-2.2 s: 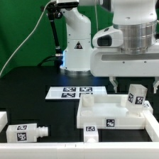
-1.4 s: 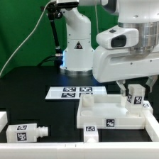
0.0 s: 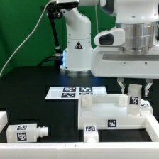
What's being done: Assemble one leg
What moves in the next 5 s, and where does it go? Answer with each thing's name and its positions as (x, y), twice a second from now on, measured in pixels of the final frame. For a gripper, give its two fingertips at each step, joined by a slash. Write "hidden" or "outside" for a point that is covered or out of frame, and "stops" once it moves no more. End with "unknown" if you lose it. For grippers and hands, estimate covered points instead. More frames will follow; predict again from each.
gripper: (129, 94)/(141, 95) (126, 93)/(135, 96) (126, 92)/(138, 98) (121, 92)/(146, 96) (121, 94)/(149, 94) (122, 96)/(147, 93) (130, 95)/(141, 94) (129, 95)/(141, 94) (128, 94)/(140, 95) (129, 94)/(138, 96) (126, 93)/(141, 97)

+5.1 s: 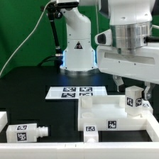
gripper: (124, 92)/(144, 98) (120, 94)/(148, 96) (124, 95)/(151, 94) (125, 98)/(145, 93) (131, 97)/(140, 95) (131, 97)/(142, 95) (129, 96)/(142, 97) (129, 96)/(140, 98) (127, 95)/(142, 99) (123, 92)/(152, 95) (125, 94)/(151, 93)

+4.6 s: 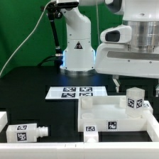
gripper: (123, 92)/(152, 95) (125, 95)/(150, 93) (125, 97)/(145, 92) (131, 96)/(140, 93) (130, 95)/(141, 94) (129, 94)/(141, 96) (131, 93)/(142, 96) (122, 93)/(150, 96) (121, 95)/(149, 95) (125, 98)/(147, 94) (124, 102)/(139, 95)

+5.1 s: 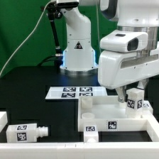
gripper: (125, 101)/(138, 96) (128, 100)/(136, 97) (128, 99)/(140, 98) (131, 98)/(143, 99) (134, 97)/(143, 101) (127, 95)/(151, 101) (124, 98)/(152, 100) (122, 101)/(147, 98) (126, 101)/(140, 98) (128, 101)/(138, 99) (129, 99)/(141, 100)

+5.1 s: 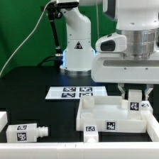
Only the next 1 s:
white table leg with tags: (134, 106) (128, 105) (131, 104)
white square tabletop: (112, 114) (111, 110) (111, 111)
white table leg with tags: (147, 108) (151, 109) (152, 110)
gripper: (129, 99)/(141, 100) (125, 97)/(135, 100) (117, 94)/(139, 101)

